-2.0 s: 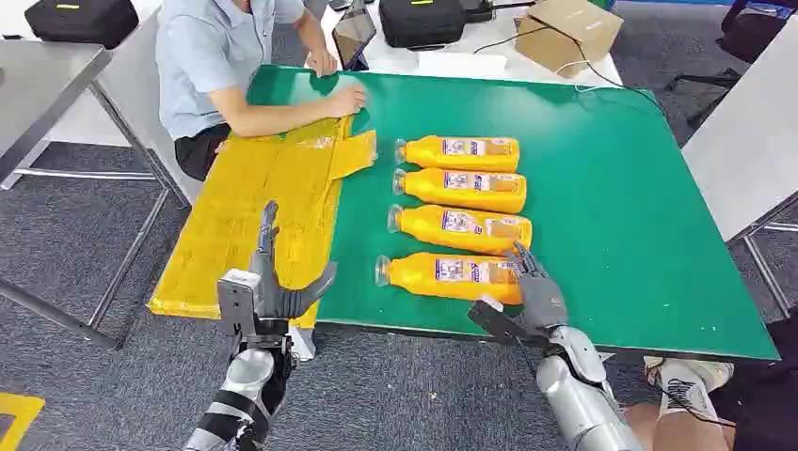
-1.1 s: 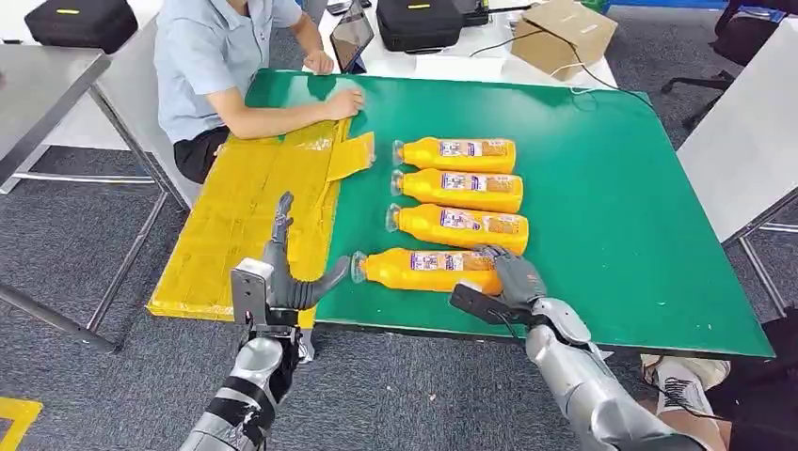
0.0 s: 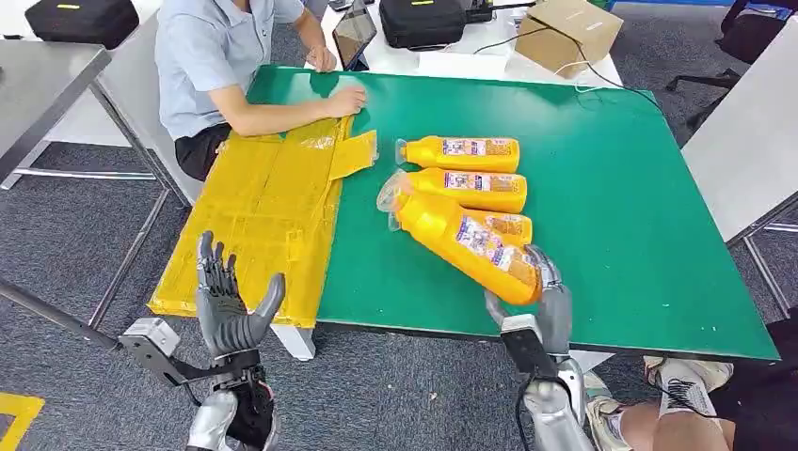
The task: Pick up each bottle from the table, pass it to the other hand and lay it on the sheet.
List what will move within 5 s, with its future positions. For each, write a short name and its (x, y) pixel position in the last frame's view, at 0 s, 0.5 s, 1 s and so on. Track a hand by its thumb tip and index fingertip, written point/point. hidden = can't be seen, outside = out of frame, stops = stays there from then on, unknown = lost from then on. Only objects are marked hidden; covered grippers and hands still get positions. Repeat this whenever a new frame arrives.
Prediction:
orange detergent bottle: (464, 240) (440, 240) (330, 277) (295, 290) (304, 286) (280, 266) (266, 260) stops
left robot hand: (279, 277)/(208, 233) (338, 325)/(289, 245) (340, 309)/(298, 224) (333, 307)/(297, 220) (327, 301)/(299, 234) (307, 276)/(262, 231) (295, 270)/(247, 226) (289, 273)/(257, 227) (286, 280)/(277, 231) (290, 277)/(290, 224) (305, 259)/(293, 198)
right robot hand: (489, 294)/(527, 247) (468, 297)/(505, 244) (381, 330)/(402, 263) (346, 346)/(362, 274) (336, 365)/(360, 277) (352, 376)/(356, 289) (367, 377)/(357, 293) (372, 378)/(355, 297) (372, 379)/(350, 302) stops
human hand (person in blue shirt) on the left: (358, 88)/(367, 98) (358, 88)/(367, 98) (358, 88)/(367, 98) (358, 88)/(367, 98) (358, 88)/(367, 98) (358, 88)/(367, 98) (358, 88)/(367, 98) (358, 88)/(367, 98) (359, 88)/(367, 98) (367, 107)/(375, 118) (387, 152)/(393, 166)

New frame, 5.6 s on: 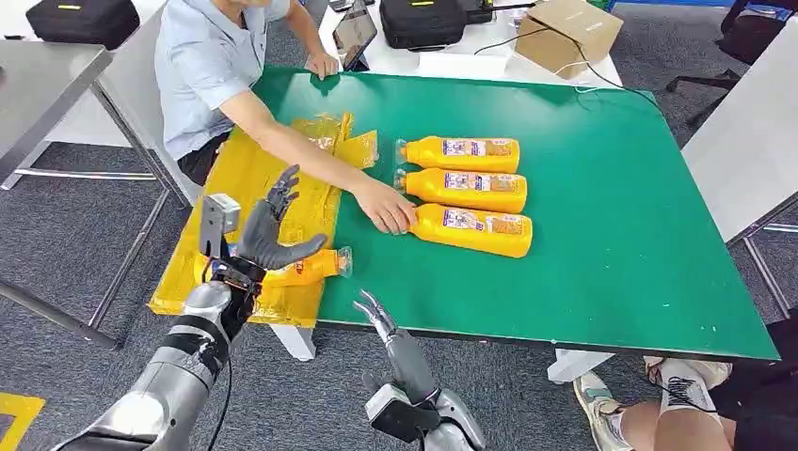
orange detergent bottle: (271, 265) (271, 265) (272, 251) (273, 236) (281, 171) (293, 124) (295, 115) stops
orange detergent bottle: (463, 229) (471, 277) (469, 274) (467, 272) (466, 270) (465, 268) (466, 264) (469, 265) (465, 268) (447, 255) (399, 270)
left robot hand: (323, 238)/(295, 167) (267, 206)/(218, 142) (273, 230)/(219, 162) (279, 254)/(220, 183) (283, 266)/(227, 193) (284, 277)/(233, 203) (281, 283)/(236, 211) (281, 280)/(237, 207) (277, 267)/(217, 208) (318, 312)/(265, 237) (341, 323)/(300, 237)
right robot hand: (369, 376)/(354, 303) (377, 377)/(388, 287) (417, 341)/(434, 263) (457, 304)/(480, 240) (461, 293)/(488, 234) (453, 288)/(488, 231) (454, 282)/(490, 238) (471, 283)/(496, 244) (484, 297)/(489, 253) (458, 295)/(472, 241) (415, 309)/(423, 245)
human hand (person in blue shirt) on the left: (410, 207)/(415, 224) (410, 257)/(418, 274) (348, 235)/(355, 257) (287, 214)/(292, 240) (289, 150)/(285, 175) (296, 108)/(296, 125) (322, 152)/(314, 163) (338, 168)/(333, 178) stops
human hand (person in blue shirt) on the right: (309, 66)/(322, 78) (309, 67)/(322, 80) (309, 67)/(322, 80) (309, 67)/(322, 80) (309, 68)/(322, 80) (309, 68)/(322, 81) (311, 67)/(323, 78) (320, 85)/(337, 96) (314, 81)/(332, 91) stops

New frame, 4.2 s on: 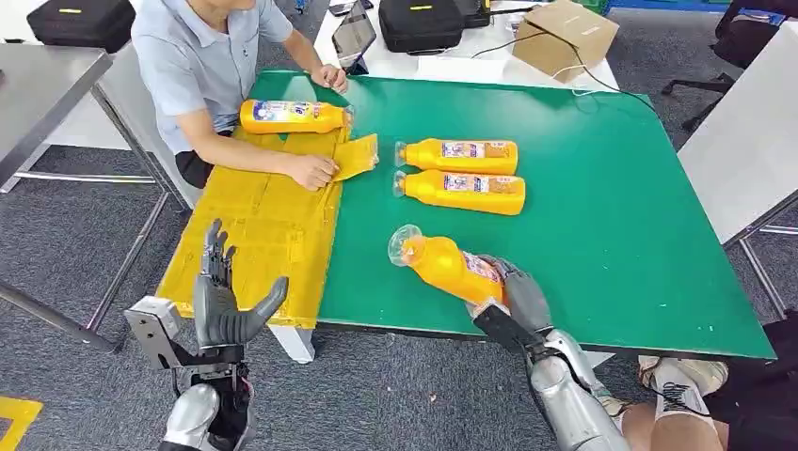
orange detergent bottle: (454, 268) (443, 247) (369, 285) (356, 288) (343, 290) (326, 292) (313, 288) (301, 265) (288, 230) (278, 208) (283, 234)
left robot hand: (283, 279)/(218, 221) (342, 334)/(297, 248) (340, 316)/(302, 229) (346, 320)/(311, 231) (351, 324)/(321, 234) (351, 322)/(326, 230) (342, 312)/(323, 240) (327, 286)/(305, 230) (312, 252)/(281, 201) (300, 230)/(268, 183) (303, 258)/(296, 207)
right robot hand: (470, 305)/(479, 257) (450, 288)/(468, 230) (391, 323)/(394, 255) (379, 324)/(381, 259) (367, 326)/(368, 263) (358, 329)/(353, 263) (346, 332)/(340, 258) (342, 333)/(340, 254) (347, 331)/(346, 252) (349, 331)/(348, 252) (341, 341)/(335, 262)

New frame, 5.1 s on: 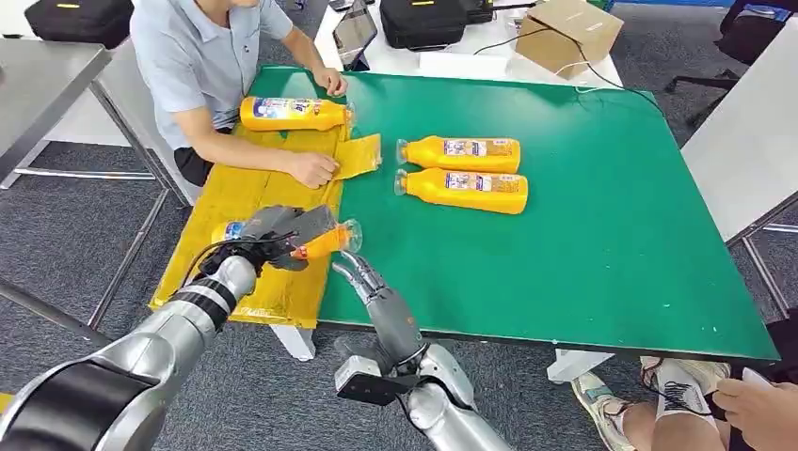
orange detergent bottle: (284, 239) (298, 256) (305, 264) (305, 264) (305, 264) (305, 264) (278, 192) (271, 145) stops
orange detergent bottle: (463, 189) (463, 189) (463, 189) (463, 189) (475, 258) (475, 275) (472, 274) (471, 265) (471, 263) stops
left robot hand: (304, 264)/(302, 212) (322, 283)/(325, 222) (342, 288)/(349, 221) (342, 254)/(323, 194) (332, 242)/(305, 181) (248, 239)/(172, 191) (263, 269)/(190, 209) (279, 284)/(216, 218) (298, 309)/(246, 239) stops
right robot hand: (339, 343)/(333, 264) (339, 349)/(332, 267) (340, 351)/(334, 272) (345, 348)/(344, 274) (347, 348)/(350, 270) (454, 309)/(495, 249) (468, 298)/(497, 232) (466, 288)/(499, 227) (461, 285)/(499, 232) (460, 279)/(501, 227) (470, 276)/(503, 233)
human hand (person in blue shirt) on the left: (338, 164)/(333, 174) (340, 165)/(334, 175) (334, 159)/(333, 172) (410, 167)/(415, 182) (421, 243)/(426, 260) (400, 238)/(390, 253) (320, 175)/(316, 192) (297, 136)/(292, 148) (298, 188)/(291, 197) (301, 202)/(295, 209) (301, 202)/(296, 209)
bystander's hand: (743, 380)/(718, 387) (773, 376)/(755, 384) outside outside outside outside (784, 268)/(779, 252) (794, 262)/(787, 250) outside outside outside

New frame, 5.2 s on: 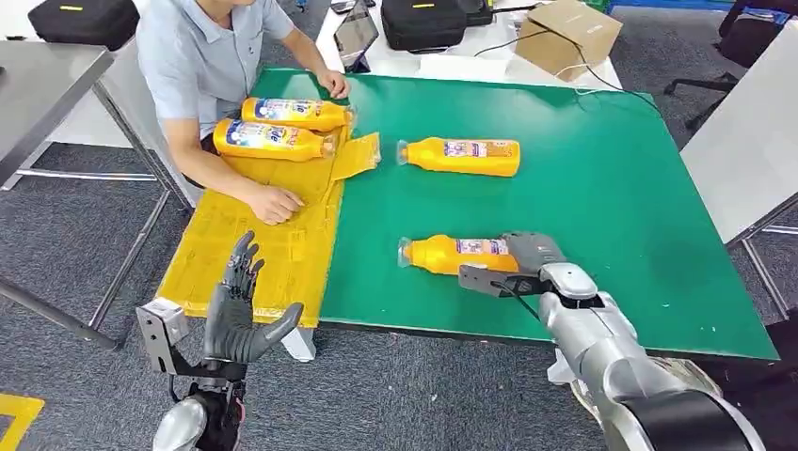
orange detergent bottle: (471, 257) (450, 240) (420, 233) (370, 259) (359, 268) (343, 264) (333, 257) (324, 262) (322, 262) (319, 255) (313, 223)
left robot hand: (299, 305)/(251, 233) (319, 319)/(273, 241) (338, 328)/(295, 245) (352, 319)/(308, 239) (359, 317)/(315, 235) (365, 322)/(325, 230) (361, 305)/(322, 220) (359, 292)/(327, 211) (357, 285)/(328, 211) (352, 278)/(323, 218) (343, 246)/(306, 193)
right robot hand: (474, 274)/(504, 235) (456, 272)/(480, 224) (432, 276)/(450, 218) (392, 299)/(403, 236) (384, 307)/(391, 245) (369, 306)/(374, 245) (357, 301)/(362, 242) (349, 304)/(351, 247) (343, 306)/(348, 250) (334, 312)/(339, 228) (338, 305)/(337, 224)
human hand (person in blue shirt) on the left: (302, 202)/(297, 209) (301, 202)/(296, 209) (301, 202)/(295, 209) (301, 202)/(295, 209) (301, 202)/(295, 209) (300, 202)/(295, 209) (299, 201)/(294, 209) (293, 196)/(287, 206) (279, 189)/(272, 199) (277, 189)/(271, 201) (250, 168)/(250, 180)

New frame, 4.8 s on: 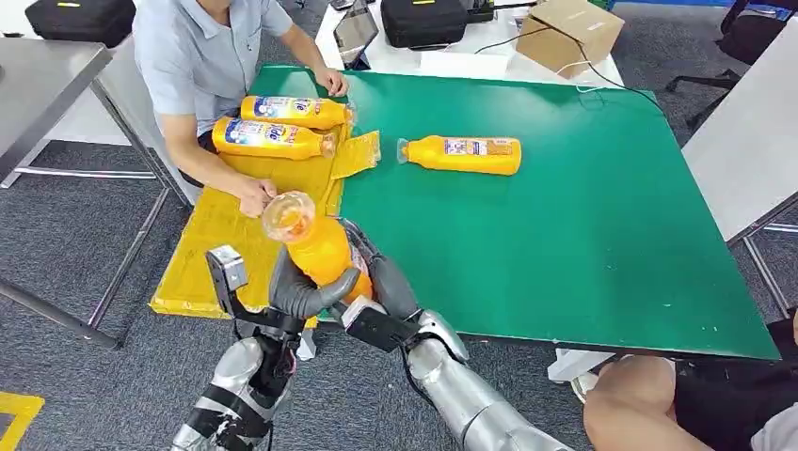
orange detergent bottle: (319, 250) (303, 182) (297, 217) (291, 253) (298, 264) (299, 265) (299, 265) (293, 261) (277, 225) (271, 177) (272, 172)
orange detergent bottle: (460, 153) (460, 153) (460, 153) (460, 153) (460, 153) (460, 153) (478, 254) (469, 267) (463, 270) (461, 265) (459, 260)
left robot hand: (355, 272)/(320, 214) (325, 208)/(283, 161) (319, 242)/(301, 195) (312, 277)/(319, 229) (332, 294)/(344, 227) (344, 258)/(328, 186) (257, 230)/(176, 169) (260, 253)/(183, 192) (263, 267)/(190, 207) (267, 270)/(197, 208) (274, 268)/(209, 206)
right robot hand: (334, 310)/(337, 222) (343, 297)/(338, 228) (352, 302)/(345, 233) (360, 308)/(353, 238) (369, 315)/(363, 244) (383, 308)/(383, 238) (419, 321)/(438, 245) (442, 308)/(469, 242) (463, 294)/(496, 237) (464, 283)/(497, 237) (469, 279)/(491, 244)
human hand (person in blue shirt) on the left: (274, 188)/(268, 201) (213, 137)/(222, 148) (250, 103)/(259, 104) (287, 69)/(297, 60) (348, 83)/(355, 93) (435, 140)/(428, 158) (438, 233)/(433, 258) (368, 236)/(360, 266) (312, 211)/(304, 240) (302, 162)/(294, 188) (268, 191)/(264, 216)
bystander's hand: outside (779, 345)/(744, 374) (758, 341)/(714, 359) (736, 336)/(685, 345) (773, 311)/(748, 320) outside outside outside (794, 216)/(767, 192) (773, 230)/(754, 212) (779, 237)/(753, 224)

